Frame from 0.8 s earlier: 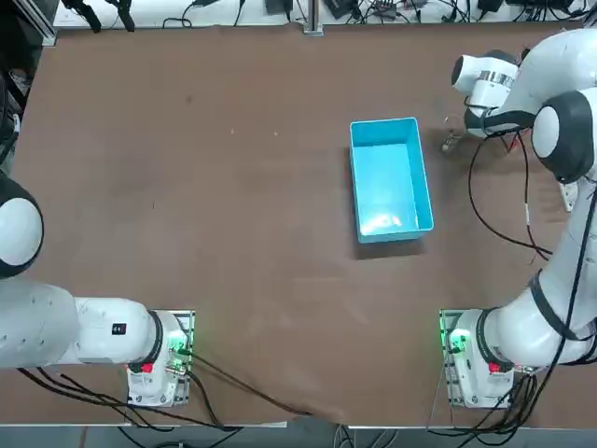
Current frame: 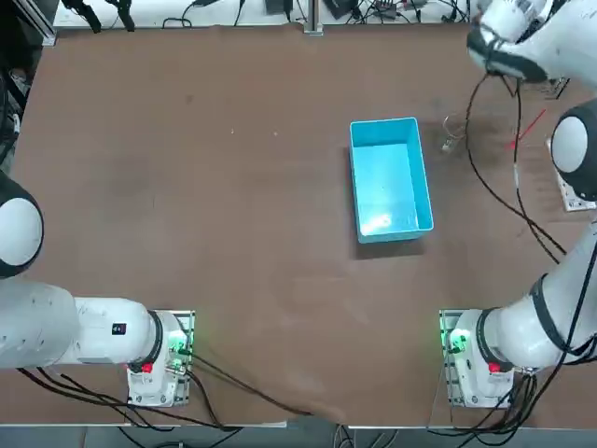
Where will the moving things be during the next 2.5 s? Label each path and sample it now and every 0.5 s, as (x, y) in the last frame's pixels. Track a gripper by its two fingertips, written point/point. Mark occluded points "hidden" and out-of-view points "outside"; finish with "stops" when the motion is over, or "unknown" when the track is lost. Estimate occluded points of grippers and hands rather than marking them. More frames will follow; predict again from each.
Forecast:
right gripper: (506, 62)/(538, 55) (504, 45)/(538, 40) (503, 45)/(538, 40) (503, 45)/(537, 39) outside outside

